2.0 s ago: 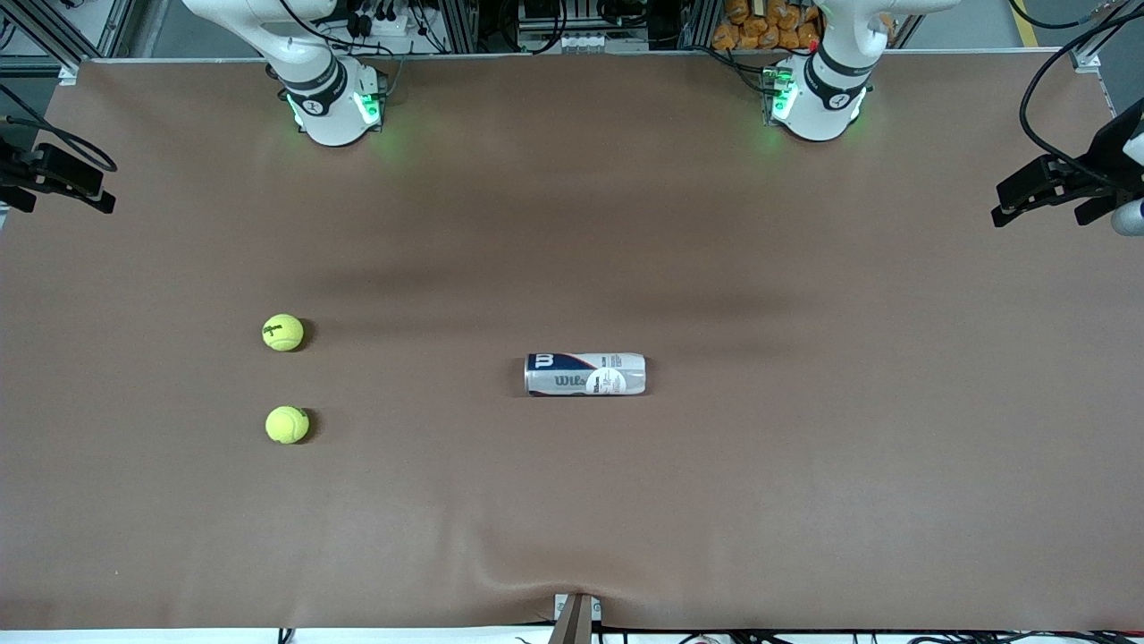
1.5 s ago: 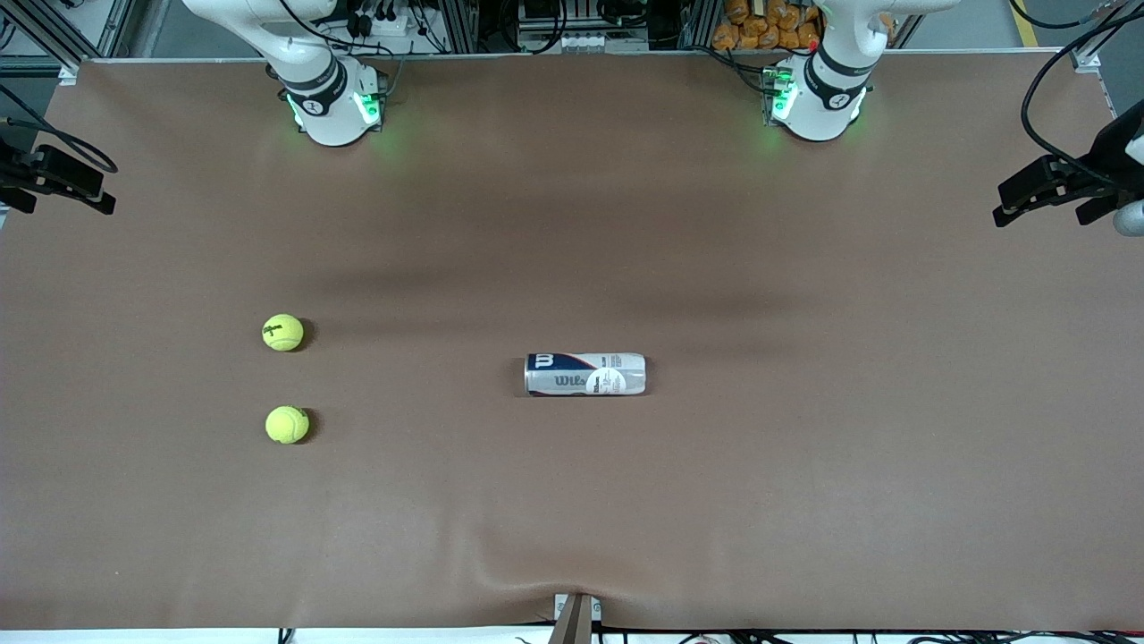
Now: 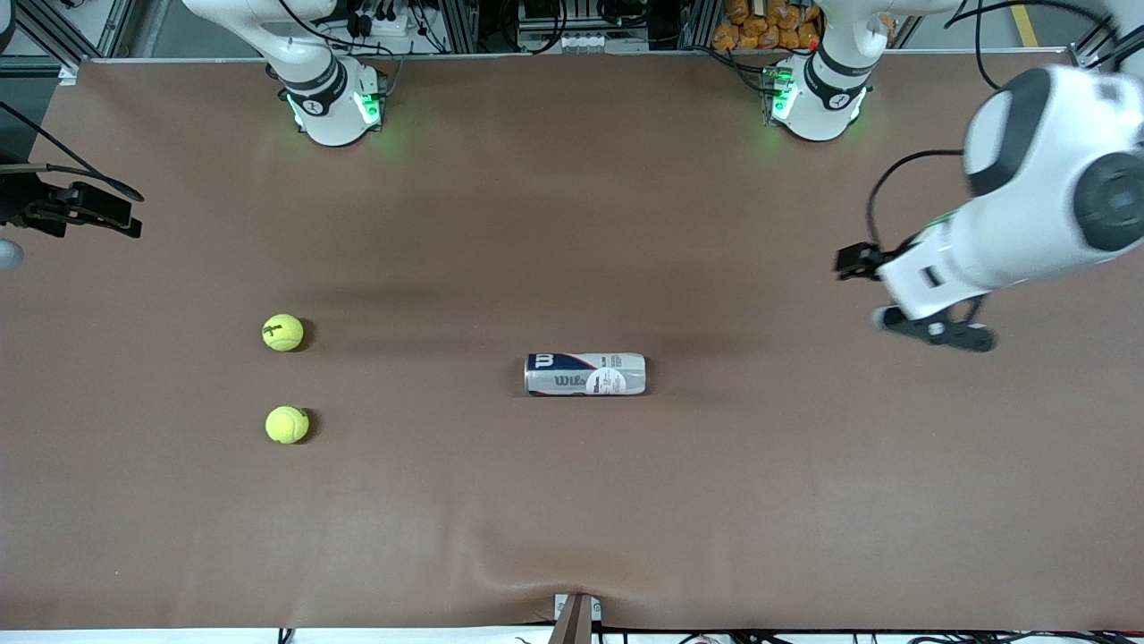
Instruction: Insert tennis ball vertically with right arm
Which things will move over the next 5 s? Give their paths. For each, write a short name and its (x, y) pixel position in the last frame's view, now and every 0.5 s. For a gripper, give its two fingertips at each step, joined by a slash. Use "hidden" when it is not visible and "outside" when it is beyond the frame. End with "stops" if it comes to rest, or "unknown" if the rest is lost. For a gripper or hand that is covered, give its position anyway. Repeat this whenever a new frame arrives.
clear tennis ball can with blue and white label: (584, 374) (584, 374) (584, 374) (584, 374) (584, 374) (584, 374) (584, 374) (582, 376) (575, 378) (564, 380) (538, 386)
robot's left gripper: (839, 276)/(901, 291) (770, 297)/(826, 324) (721, 342)/(752, 393) (632, 338)/(650, 390) (606, 336)/(615, 385) (613, 356)/(619, 402) (614, 358)/(622, 403) (610, 358)/(617, 403) (605, 357)/(611, 399) (601, 368)/(606, 400) (575, 372)/(585, 407)
robot's right gripper: (68, 230)/(137, 230) (69, 229)/(138, 229) (70, 221)/(138, 221) (72, 216)/(139, 216) (92, 270)/(153, 273) (111, 324)/(169, 328) (173, 375)/(223, 383) (201, 403)/(246, 411) (220, 423)/(268, 418) (246, 422)/(291, 426) (255, 423)/(299, 433)

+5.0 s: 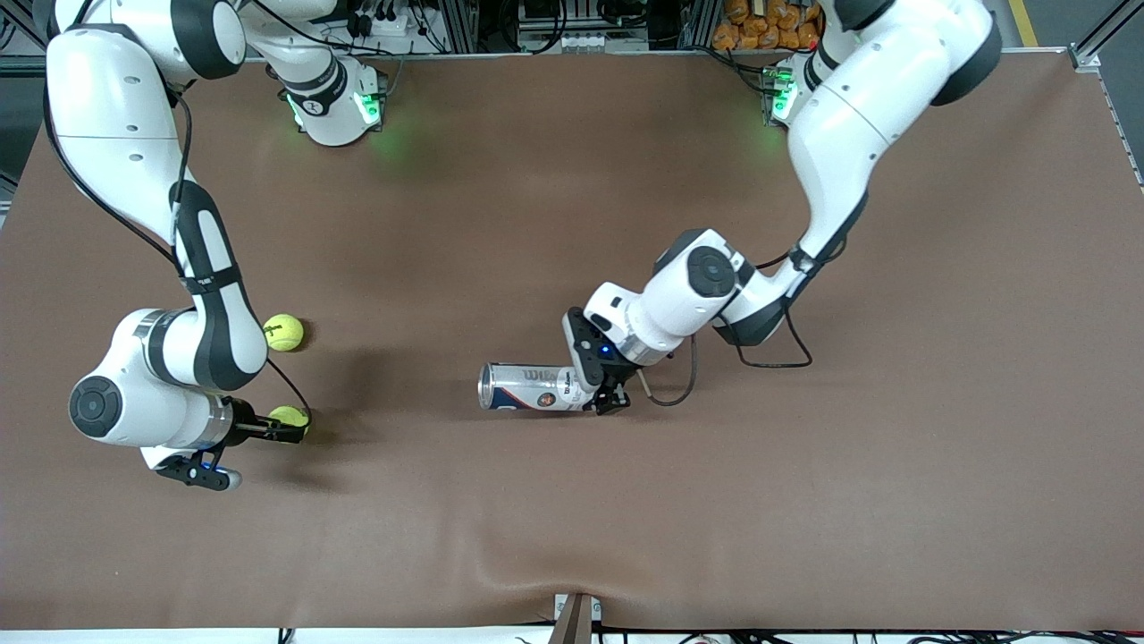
clear tennis ball can with blue and white label: (538, 386) (510, 372) (521, 369) (514, 360) (505, 351) (497, 342) (504, 343) (501, 338) (493, 318) stops
plain yellow tennis ball: (286, 424) (286, 424) (288, 424) (286, 425) (284, 426) (282, 428) (280, 428) (279, 428) (283, 422) (296, 407) (348, 359)
robot's left gripper: (575, 372)/(585, 407) (542, 363)/(554, 398) (547, 354)/(559, 389) (531, 340)/(541, 376) (532, 341)/(542, 377) (519, 333)/(524, 369) (528, 341)/(532, 378) (522, 335)/(527, 370) (510, 313)/(510, 350) stops
robot's right gripper: (255, 423)/(299, 433) (262, 418)/(303, 433) (267, 416)/(308, 431) (269, 416)/(307, 429) (275, 419)/(304, 428) (271, 423)/(300, 433) (268, 422)/(297, 432) (267, 422)/(297, 431) (273, 417)/(302, 426) (288, 401)/(317, 413) (290, 355)/(320, 370)

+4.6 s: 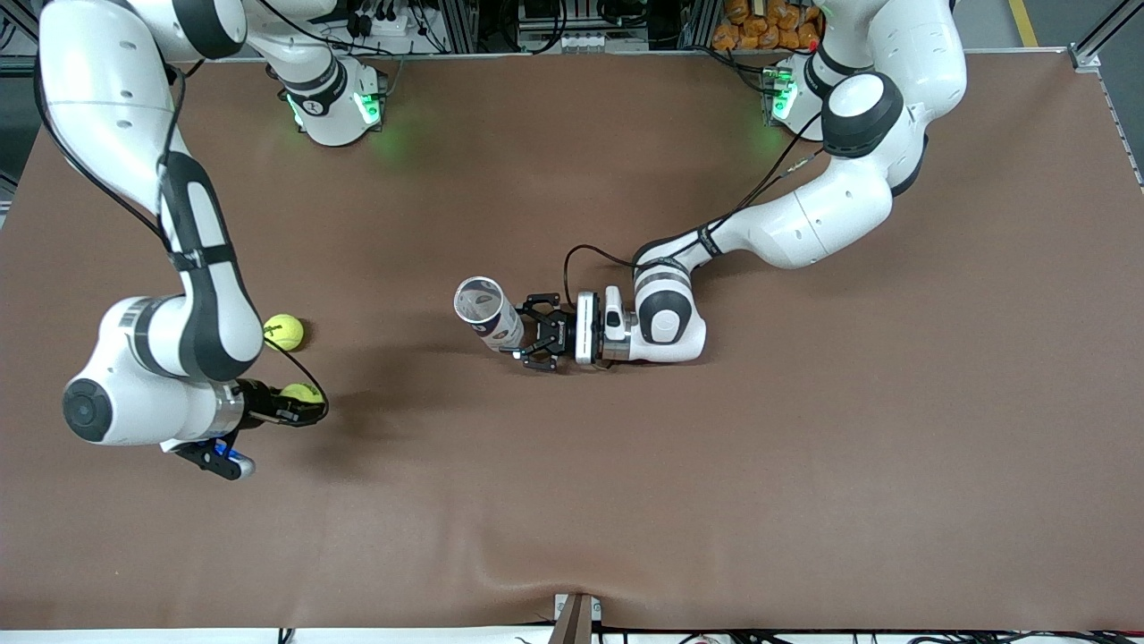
plain yellow tennis ball: (300, 402) (364, 344) (429, 286) (461, 281) (483, 289) (486, 298) (494, 316) (500, 333) stops
robot's right gripper: (291, 396)/(320, 408) (305, 334)/(336, 351) (429, 261)/(460, 286) (447, 268)/(475, 294) (478, 278)/(504, 304) (472, 280)/(501, 310) (452, 282)/(489, 318) (358, 294)/(401, 320) (276, 302)/(324, 317) (249, 327)/(296, 332) (251, 325)/(295, 329)

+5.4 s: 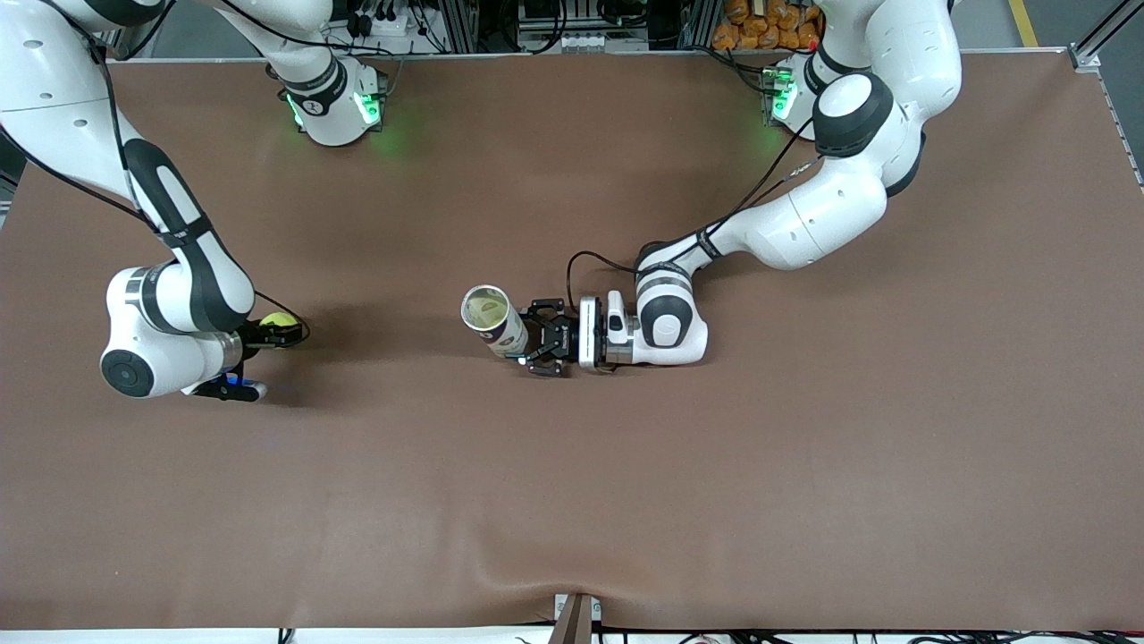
yellow tennis ball with black logo: (279, 331) (286, 336) (338, 325) (407, 307) (442, 305) (476, 303) (486, 306) (491, 311) (498, 318) stops
robot's left gripper: (506, 320)/(505, 356) (506, 320)/(505, 356) (506, 320)/(505, 356) (506, 320)/(505, 356) (506, 320)/(505, 356) (506, 320)/(505, 356) (507, 319)/(505, 356) (509, 318)/(507, 359) (515, 321)/(513, 367) (528, 324)/(528, 372) (558, 315)/(558, 364)
robot's right gripper: (260, 323)/(297, 327) (273, 330)/(303, 334) (323, 316)/(355, 328) (418, 283)/(448, 305) (464, 281)/(492, 304) (477, 286)/(505, 310) (458, 287)/(497, 321) (408, 299)/(450, 330) (313, 323)/(359, 343) (203, 326)/(255, 334) (112, 276)/(174, 280)

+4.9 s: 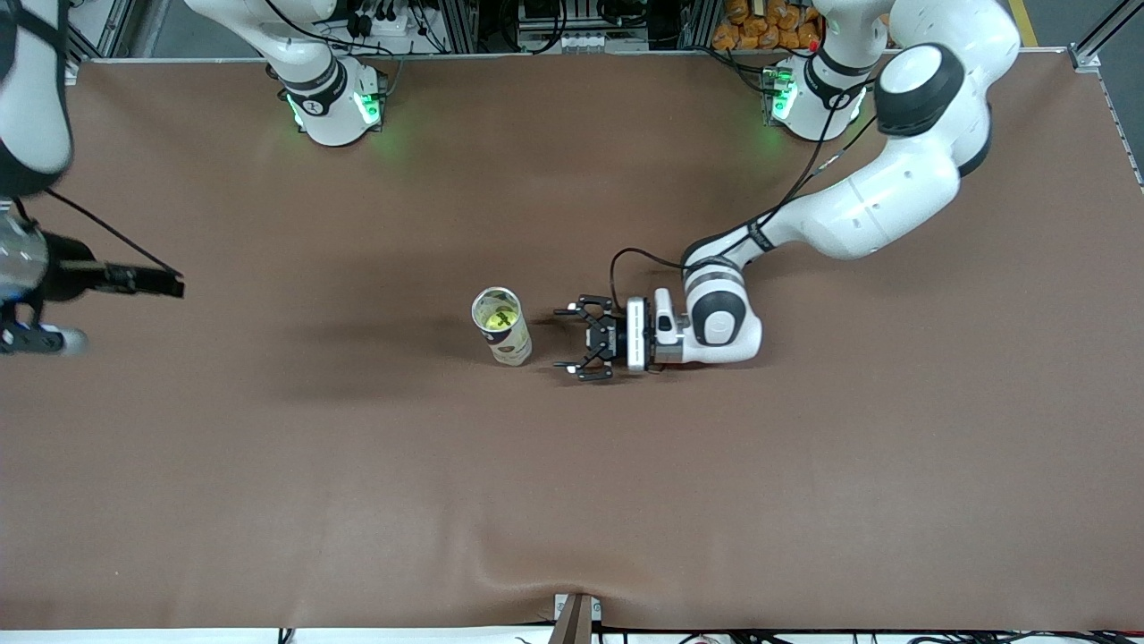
robot's left gripper: (552, 316)/(552, 364) (598, 326)/(600, 376) (652, 347)/(653, 397) (697, 353)/(700, 407) (747, 335)/(757, 386) (829, 330)/(859, 375) (869, 333)/(911, 373) (897, 289)/(960, 314) (989, 246)/(1062, 256) (1004, 202)/(1081, 197) (1018, 170)/(1102, 164)
robot's right gripper: (121, 286)/(181, 291) (68, 232)/(139, 233) (49, 189)/(121, 192) (53, 187)/(122, 191) (53, 201)/(122, 204) (57, 207)/(125, 212) (48, 216)/(116, 223) (46, 224)/(115, 231) (42, 223)/(111, 231) (47, 224)/(117, 231) (54, 225)/(124, 231)

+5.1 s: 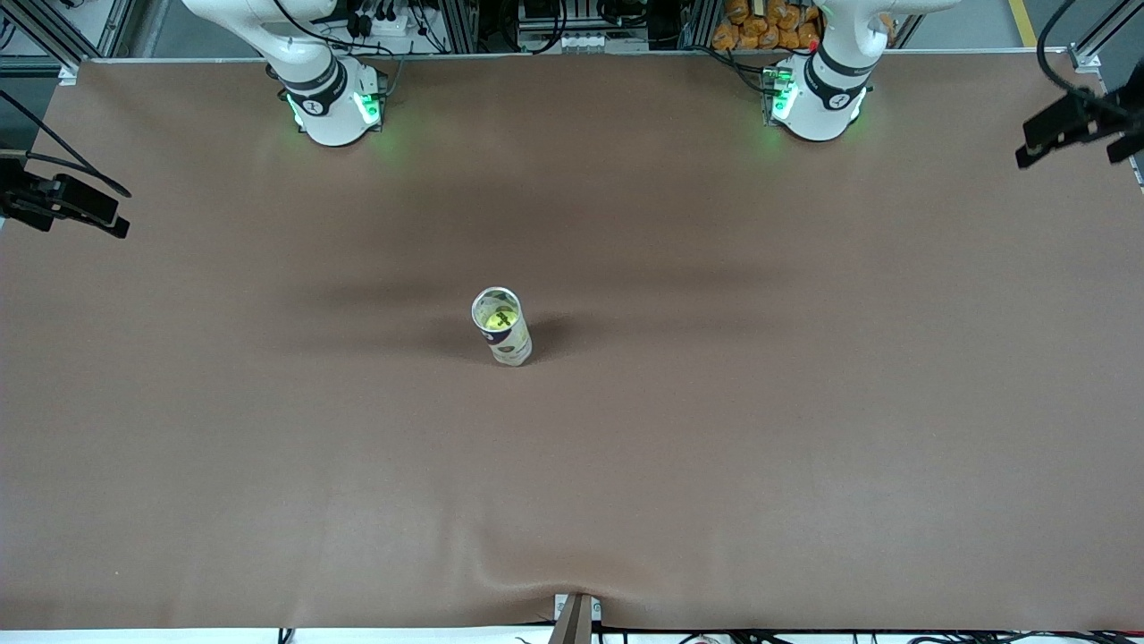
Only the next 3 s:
robot's left gripper: (1020, 162)/(1104, 156) (1005, 171)/(1085, 166) (1006, 211)/(1085, 207) (1008, 211)/(1087, 207) (996, 220)/(1073, 216) (992, 231)/(1068, 228) (990, 231)/(1067, 228)

